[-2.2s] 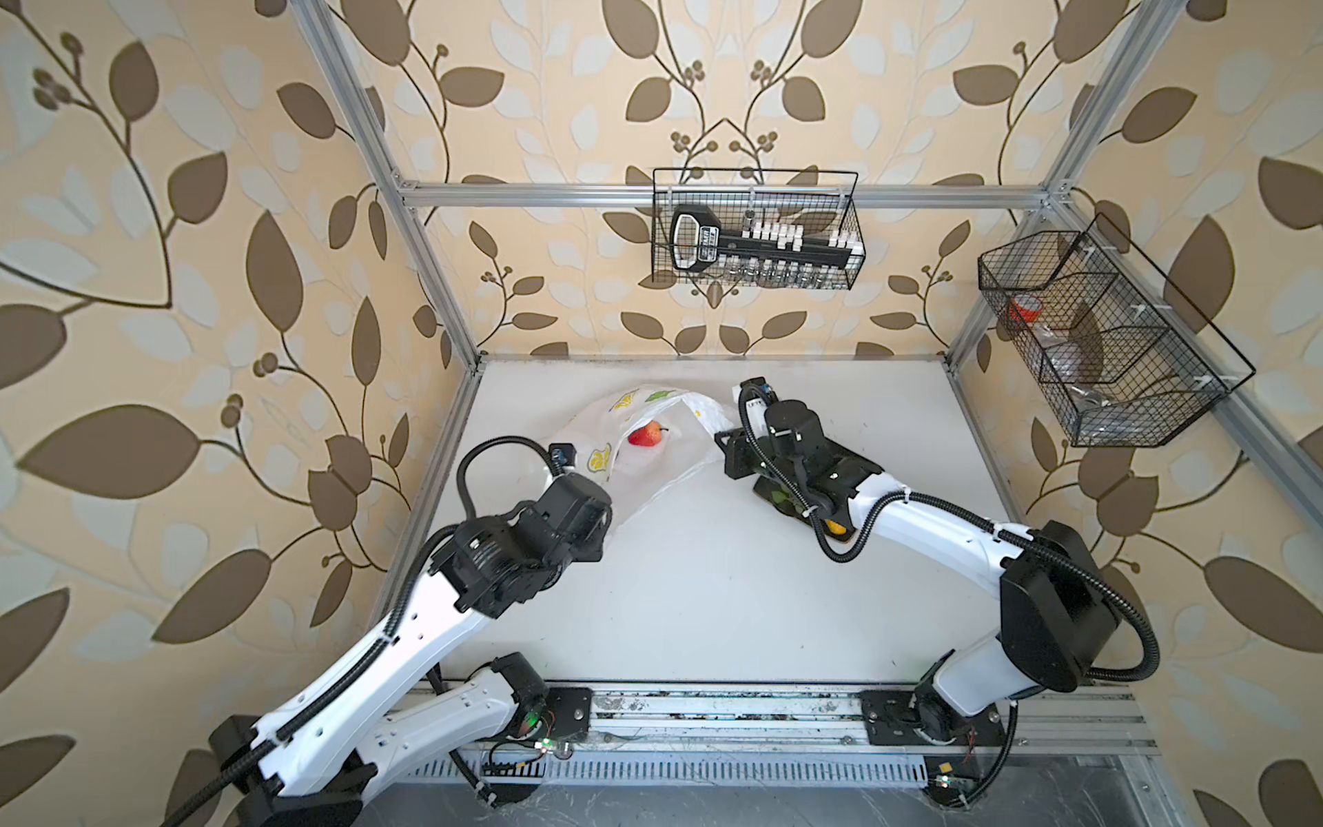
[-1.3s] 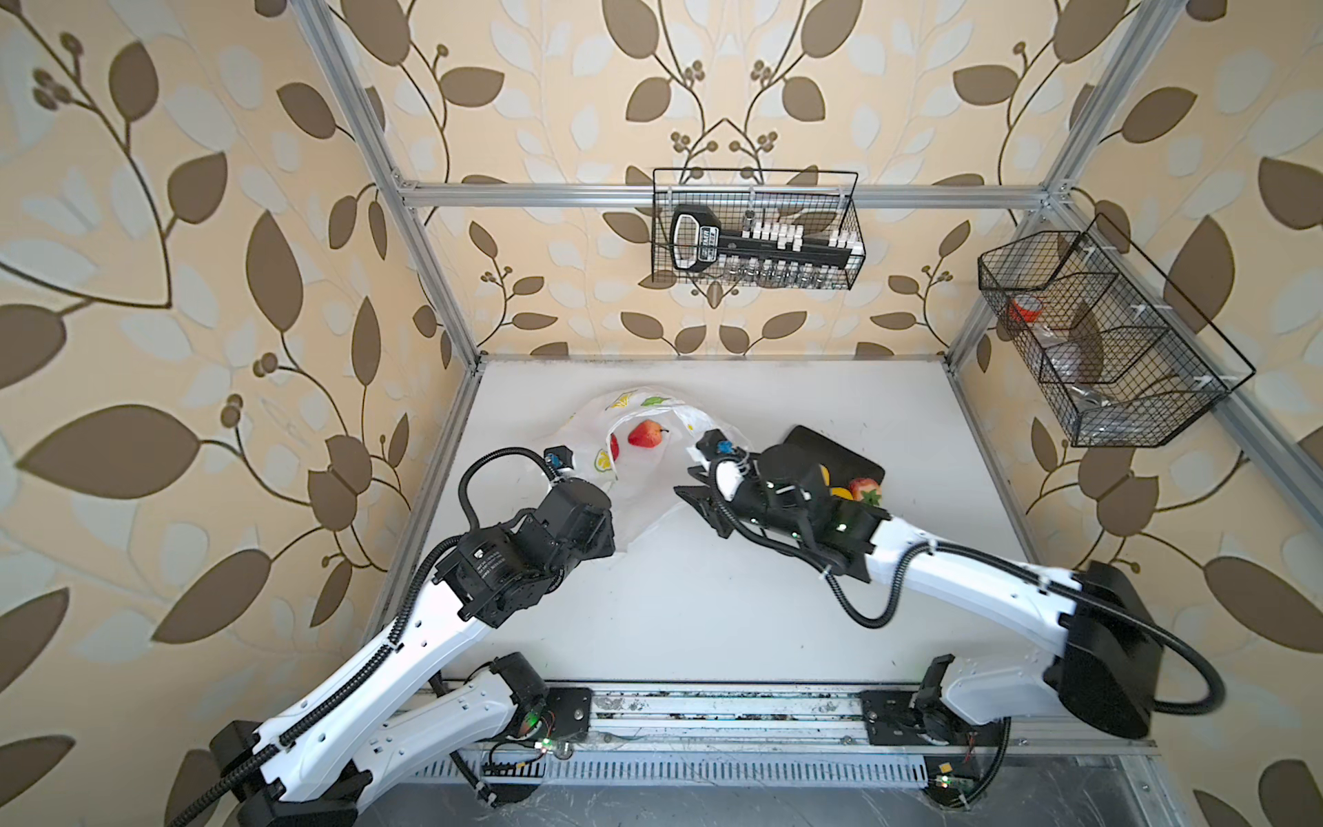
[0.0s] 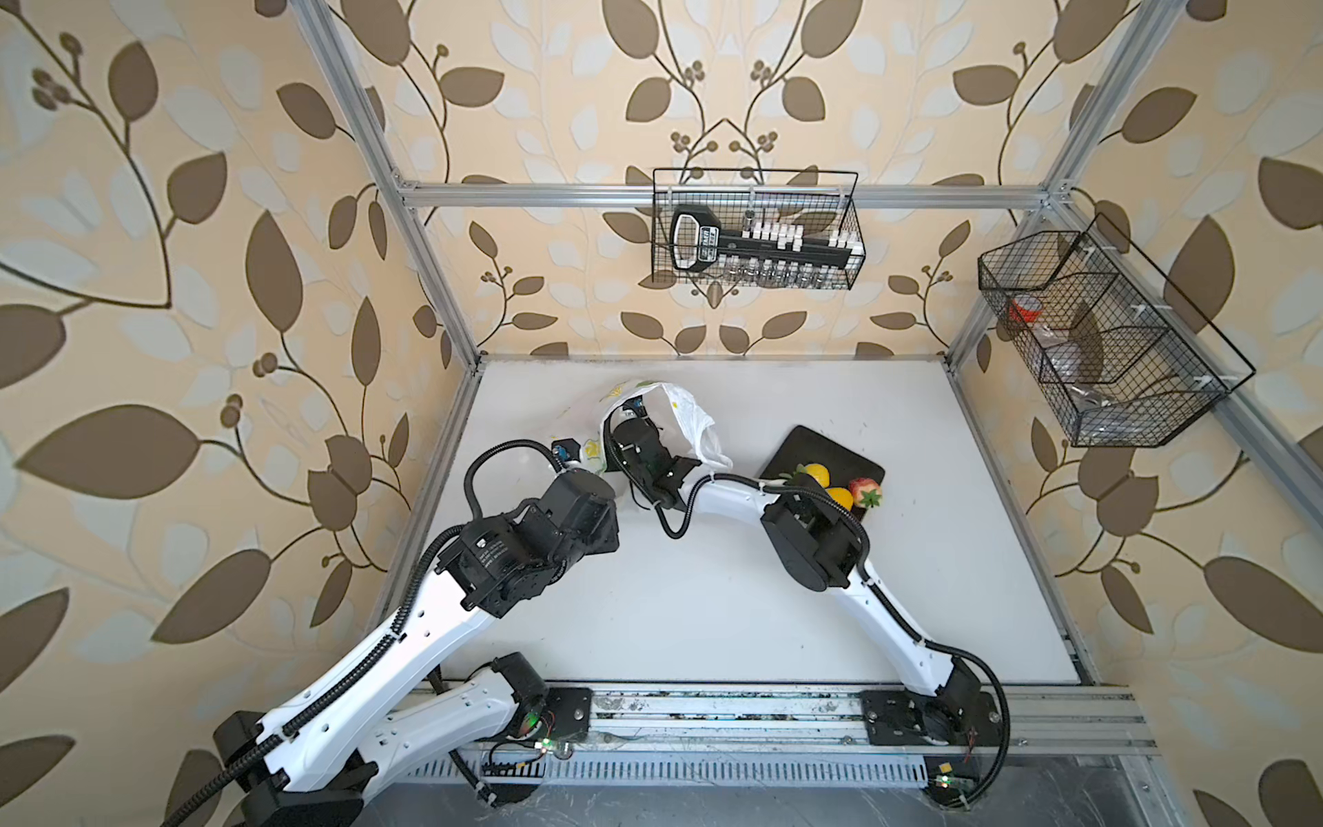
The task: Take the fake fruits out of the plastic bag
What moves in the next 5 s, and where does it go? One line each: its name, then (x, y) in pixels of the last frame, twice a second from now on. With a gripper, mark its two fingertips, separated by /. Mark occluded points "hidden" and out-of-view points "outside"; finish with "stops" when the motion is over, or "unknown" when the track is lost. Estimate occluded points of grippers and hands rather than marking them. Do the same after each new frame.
red fake apple: hidden hidden hidden hidden (622, 451) hidden hidden hidden hidden (647, 486) (668, 503)
robot's left gripper: (598, 512)/(600, 512) (630, 510)/(632, 510) (657, 513)/(658, 514) (614, 507)/(616, 507) (600, 510)/(602, 509) (595, 519)/(597, 518) (603, 518)/(605, 518) (635, 511)/(636, 511) (626, 511)/(628, 511) (613, 505)/(615, 505) (618, 495)/(620, 494)
robot's right gripper: (591, 436)/(620, 436) (586, 439)/(617, 443) (589, 439)/(614, 443) (615, 463)/(630, 463) (622, 469)/(640, 466) (605, 441)/(631, 440) (589, 437)/(619, 433) (591, 443)/(621, 441) (607, 456)/(628, 454) (625, 467)/(646, 463) (644, 504)/(662, 491)

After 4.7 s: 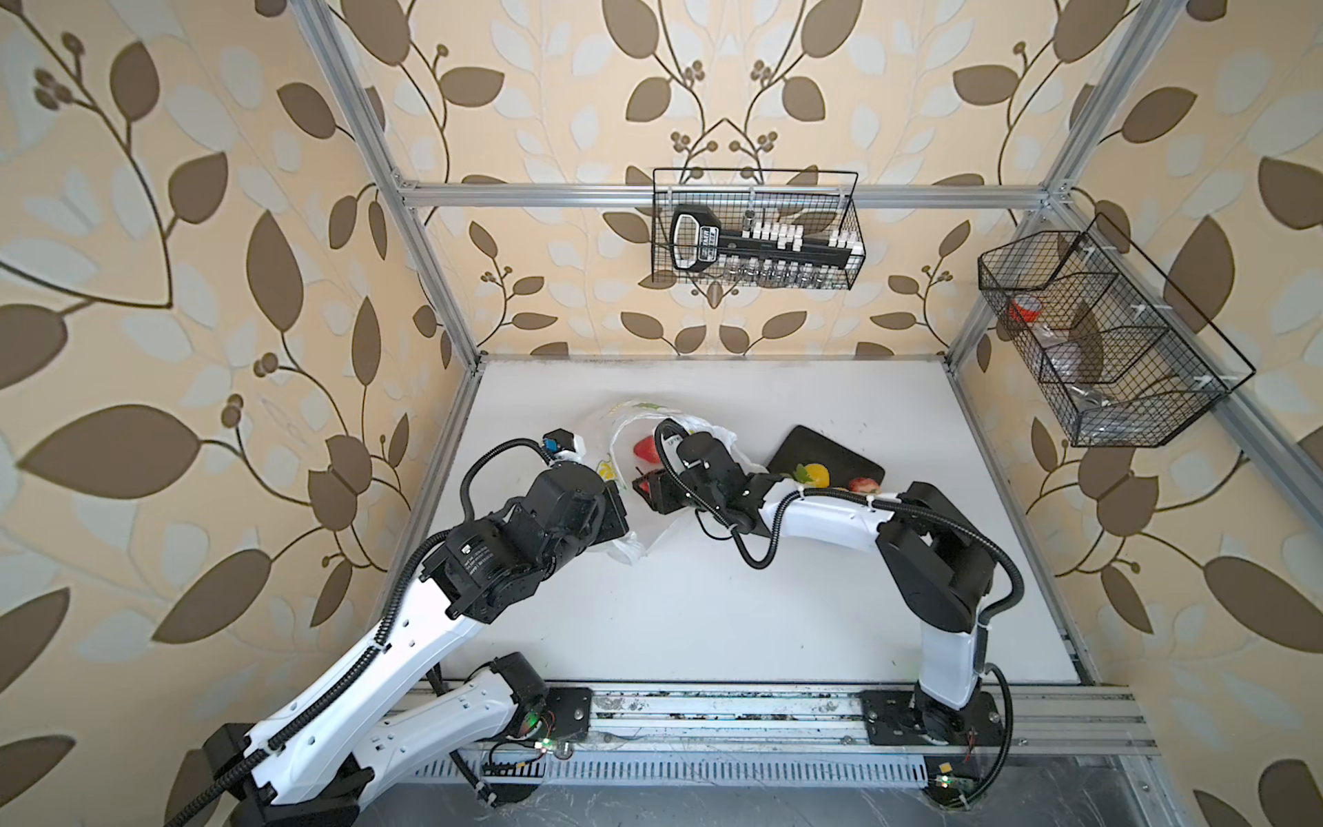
red fake apple: (647, 486) (686, 519) (778, 487) (827, 469) hidden (839, 465) (835, 463) hidden (835, 463) stops
robot's right gripper: (635, 485)/(655, 479) (669, 527)/(686, 509) (757, 520)/(777, 505) (821, 455)/(845, 457) (826, 437)/(848, 440) (820, 447)/(842, 450) (823, 431)/(856, 435) (758, 424)/(783, 412) (645, 519)/(659, 503) (633, 494)/(644, 479) (655, 468)/(679, 454)

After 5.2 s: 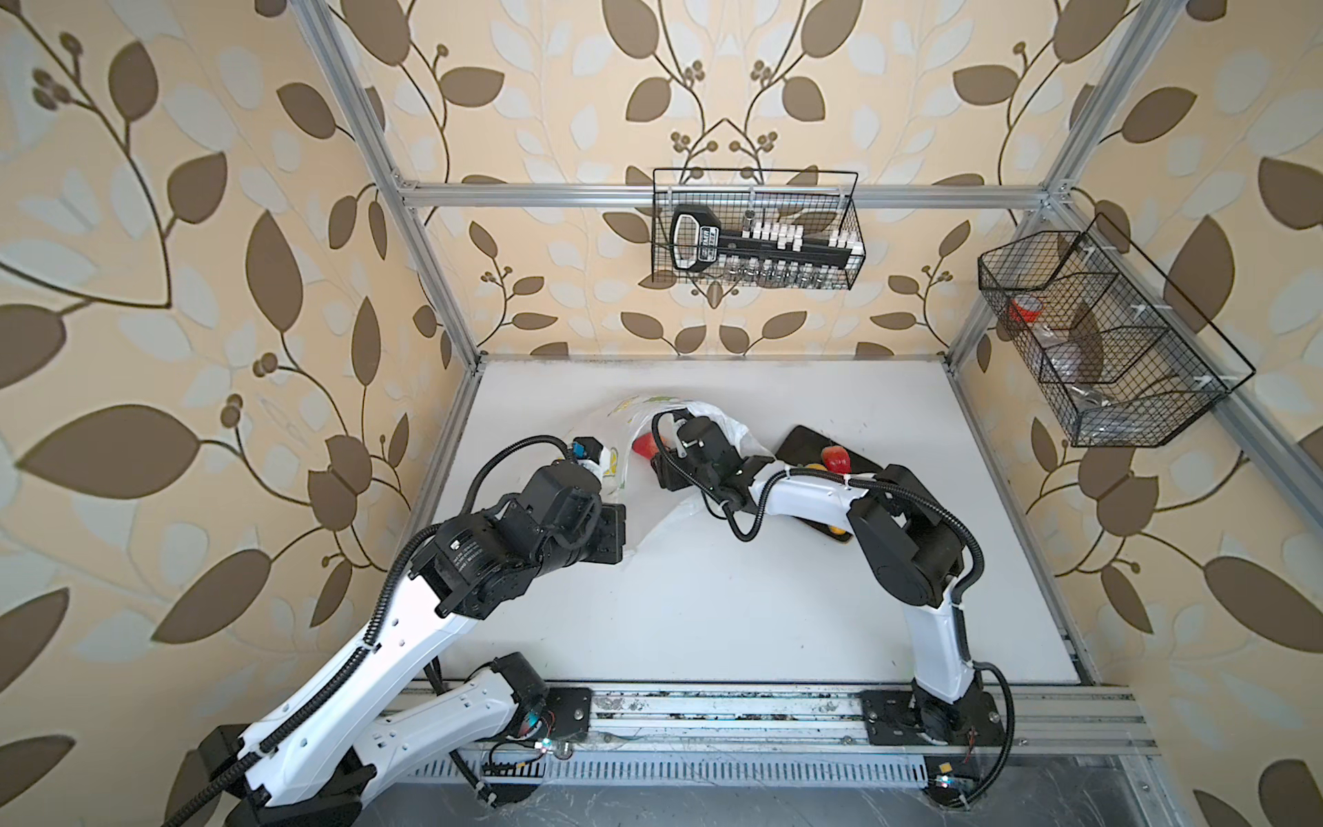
large red fake strawberry: (647, 445) (647, 442) hidden hidden hidden hidden (657, 461) (669, 475) (716, 501) (805, 466) (810, 434)
robot's left gripper: (622, 521)/(623, 522) (639, 522)/(640, 522) (656, 525)/(657, 525) (667, 530)/(669, 530) (655, 520)/(657, 521) (638, 516)/(639, 516) (632, 509)/(633, 508) (626, 499)/(628, 499) (622, 488)/(624, 488) stops
robot's right gripper: (653, 462)/(681, 455) (650, 435)/(677, 447) (641, 432)/(673, 451) (638, 426)/(662, 442) (644, 431)/(660, 441) (650, 440)/(666, 448) (656, 448)/(673, 454) (660, 461)/(677, 462) (706, 491)/(722, 486) (812, 453)/(831, 455) (800, 417)/(818, 413)

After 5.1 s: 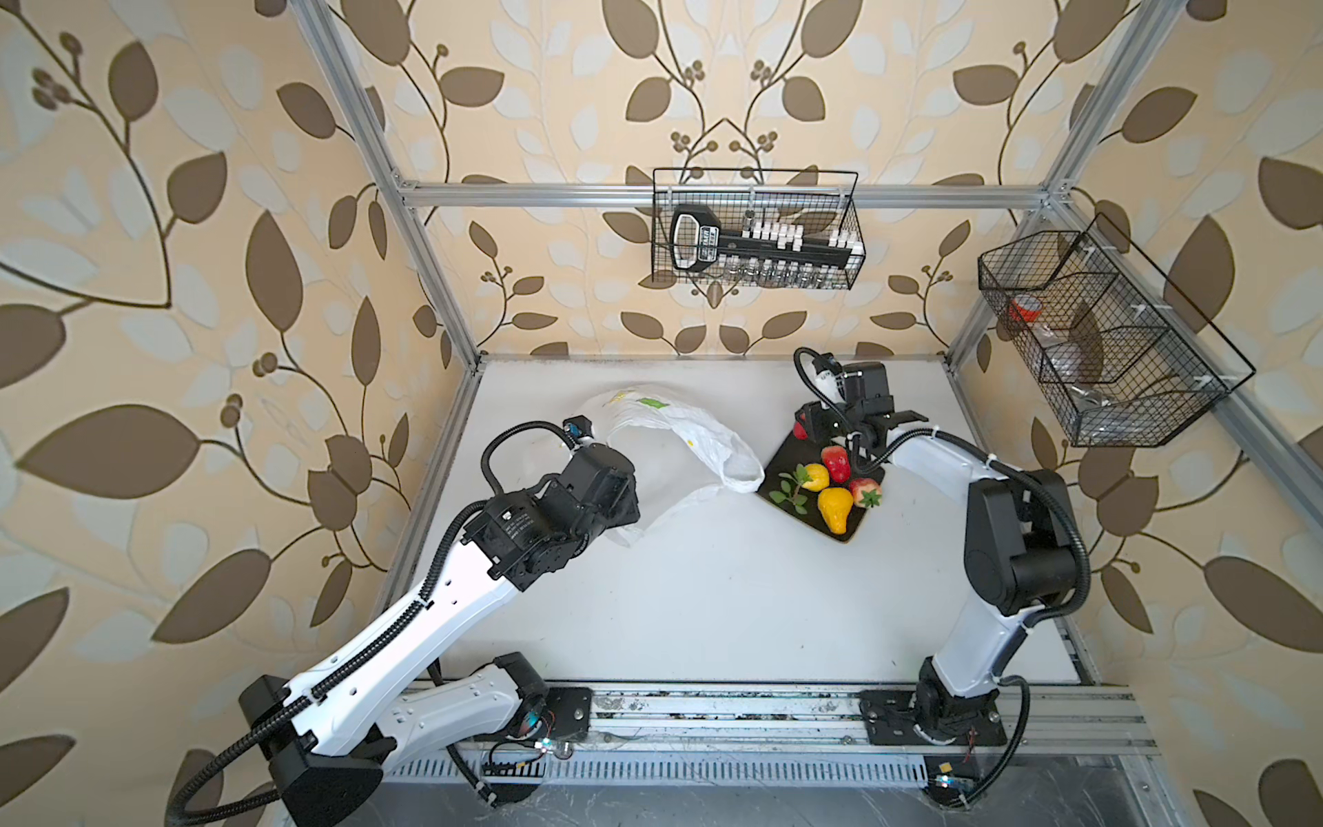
white plastic bag with lemon print: (659, 457) (659, 457) (659, 457) (661, 457) (653, 461) (639, 471) (637, 476) (639, 476) stops
robot's left gripper: (617, 488)/(618, 487) (613, 489)/(614, 488) (611, 492)/(613, 491) (611, 496)/(612, 495) (605, 507)/(607, 507) (577, 531)/(579, 530) (571, 531)/(572, 530) (577, 525)/(578, 525) (600, 529)/(601, 529) (567, 530)/(617, 522) (513, 491)/(567, 456)
robot's right gripper: (798, 416)/(816, 411) (793, 433)/(809, 427) (789, 428)/(819, 417) (811, 378)/(846, 366) (700, 476)/(730, 451) (628, 521)/(644, 501) (631, 512)/(637, 493) (631, 498)/(641, 475) (624, 510)/(650, 497) (600, 492)/(627, 498) (601, 488)/(629, 495)

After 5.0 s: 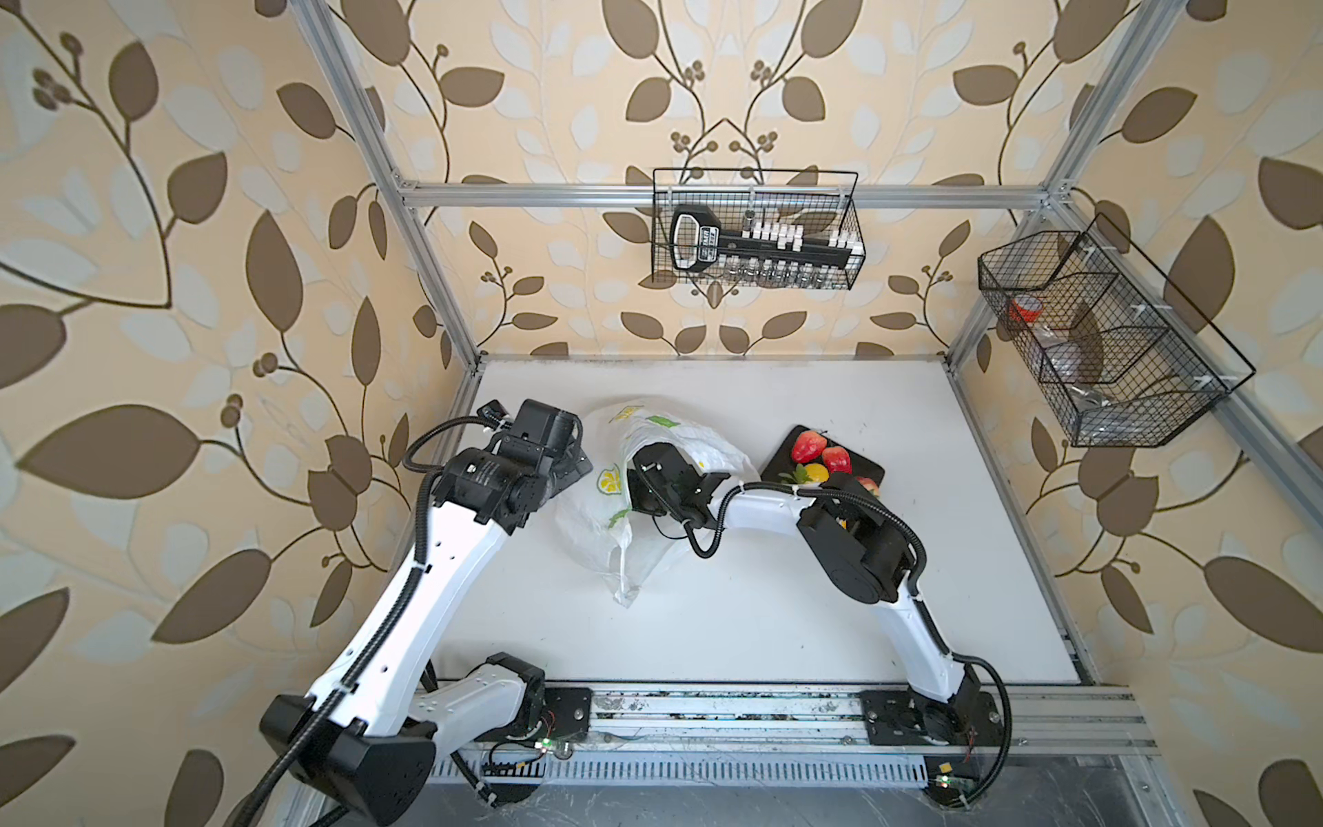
red and yellow fake fruit: hidden hidden hidden hidden hidden (666, 473) hidden (641, 463) (641, 461) hidden (633, 461)
robot's left gripper: (513, 491)/(567, 456) (522, 487)/(543, 444) (551, 458)/(551, 457) (583, 437)/(584, 436) (555, 468)/(570, 452) (556, 477)/(571, 462) (564, 477)/(565, 477) (565, 462)/(566, 461) (565, 463)/(566, 462) (560, 463)/(561, 462) (545, 460)/(546, 460)
robot's right gripper: (601, 488)/(629, 495) (606, 479)/(632, 487) (613, 474)/(640, 483) (639, 467)/(669, 477) (649, 489)/(684, 491) (645, 508)/(679, 492) (633, 519)/(660, 497) (633, 535)/(653, 512) (627, 535)/(643, 514) (633, 527)/(646, 511) (676, 532)/(690, 514)

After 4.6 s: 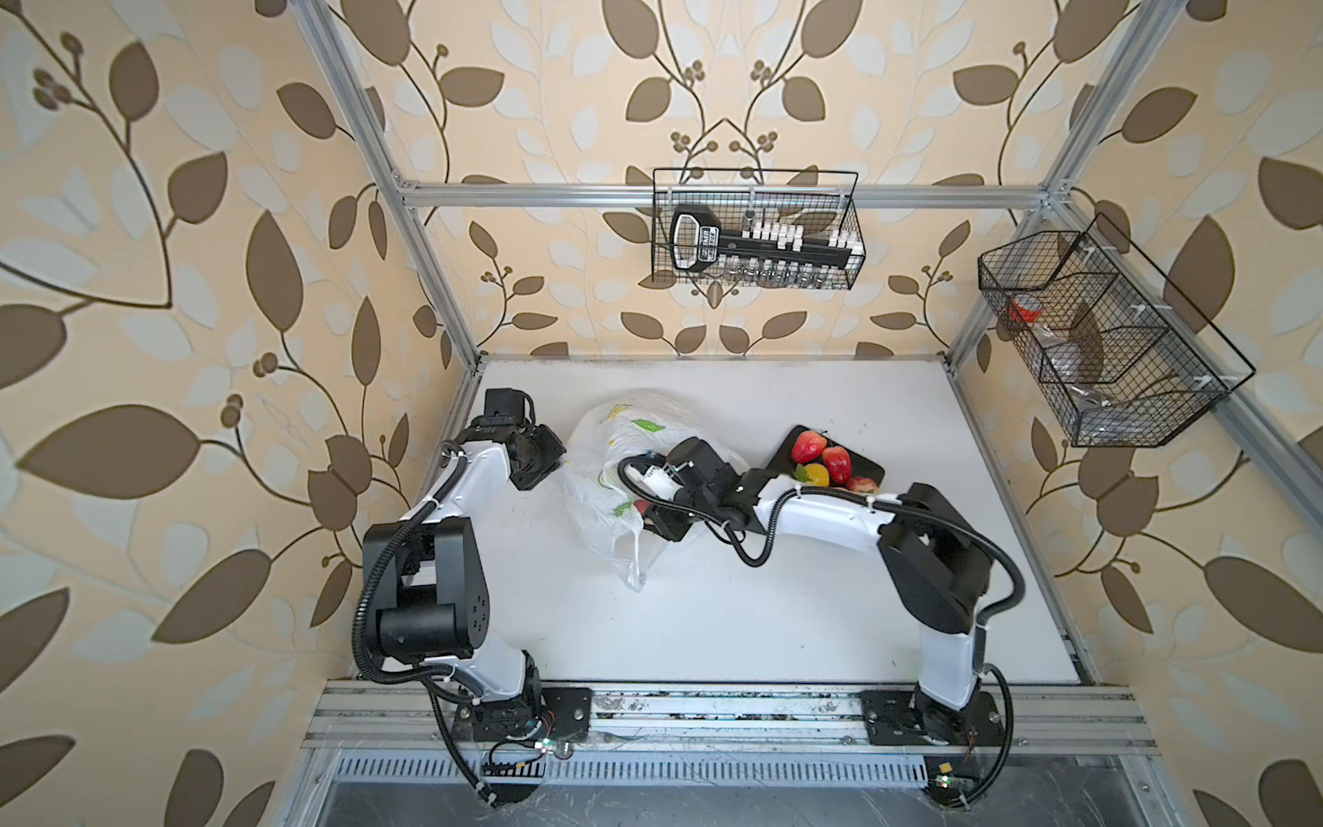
pinkish red fake peach: (647, 507) (695, 521) (773, 465) hidden hidden hidden hidden hidden (788, 476) stops
robot's right gripper: (640, 523)/(654, 506) (688, 535)/(702, 516) (759, 479)/(781, 470) (752, 461)/(776, 459) (766, 474)/(788, 473) (761, 471)/(798, 470) (739, 452)/(770, 446) (652, 518)/(667, 490) (644, 503)/(651, 476) (631, 482)/(640, 448) (614, 478)/(628, 441)

